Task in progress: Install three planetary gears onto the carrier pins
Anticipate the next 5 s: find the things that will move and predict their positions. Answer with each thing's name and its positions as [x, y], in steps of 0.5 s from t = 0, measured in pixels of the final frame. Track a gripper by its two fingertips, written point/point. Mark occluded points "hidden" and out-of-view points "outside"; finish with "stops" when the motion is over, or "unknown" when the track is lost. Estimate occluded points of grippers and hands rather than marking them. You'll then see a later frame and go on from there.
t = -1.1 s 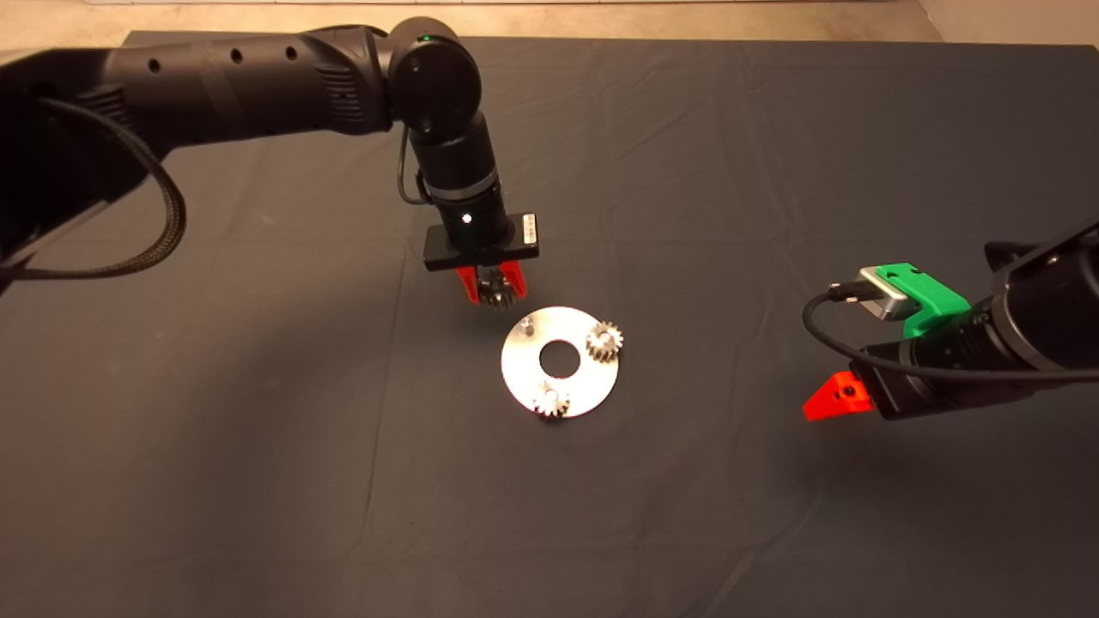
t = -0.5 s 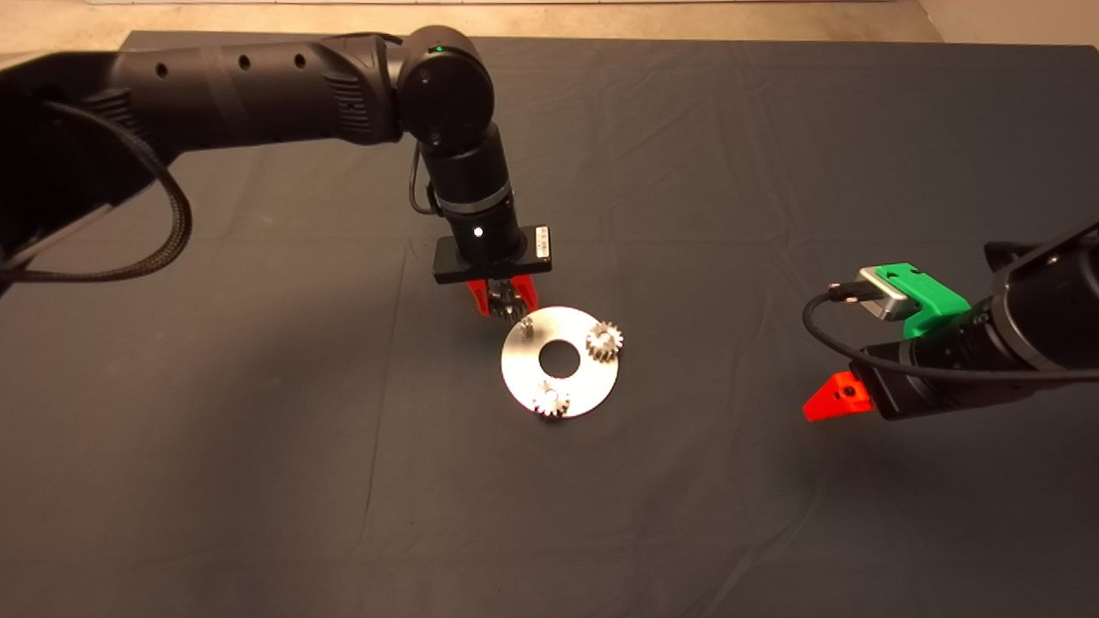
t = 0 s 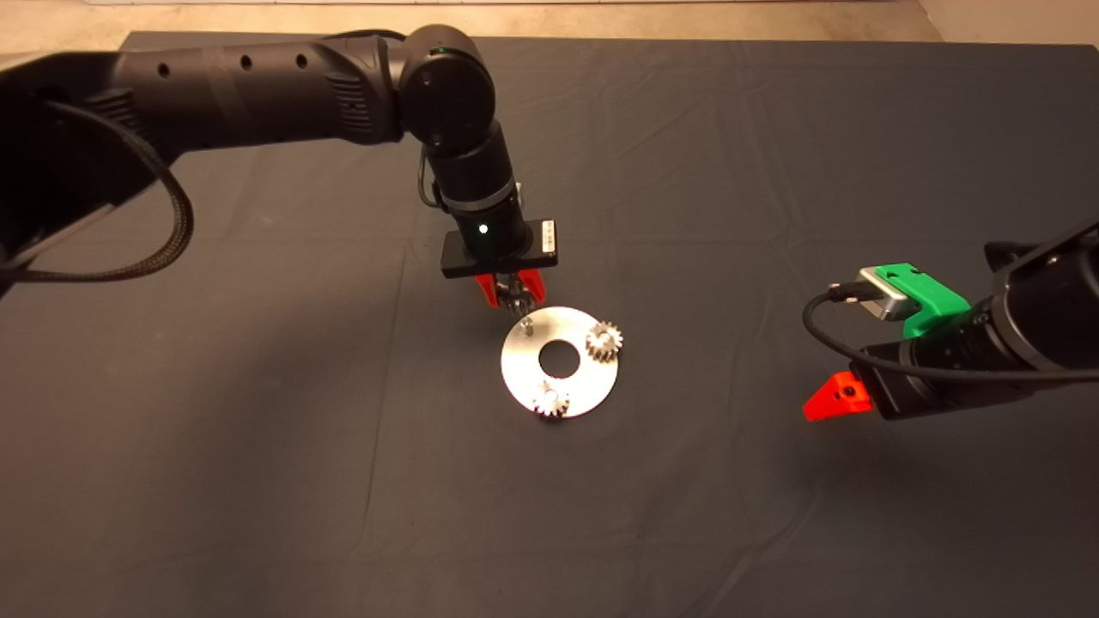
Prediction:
small silver gear: [517, 297] [520, 328] [521, 322] [523, 318] [528, 314] [521, 315] [519, 318] [525, 326] stops
robot's left gripper: [511, 305]/[531, 302] [515, 335]/[535, 332] [514, 328]/[533, 325] [522, 327]/[541, 325] [523, 319]/[542, 318] [514, 319]/[533, 318] [519, 324]/[538, 324] stops

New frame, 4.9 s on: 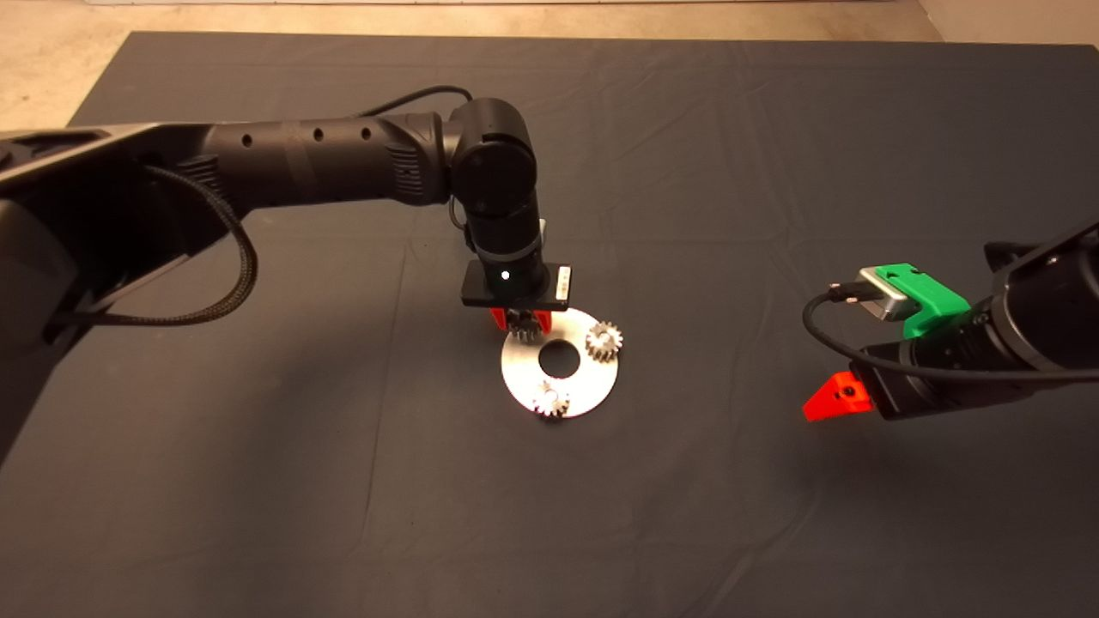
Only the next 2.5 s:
robot's left gripper: [517, 330]/[541, 331] [514, 330]/[543, 330] [505, 328]/[543, 328] [468, 301]/[514, 304] [290, 365]/[354, 366] [196, 473]/[271, 475]

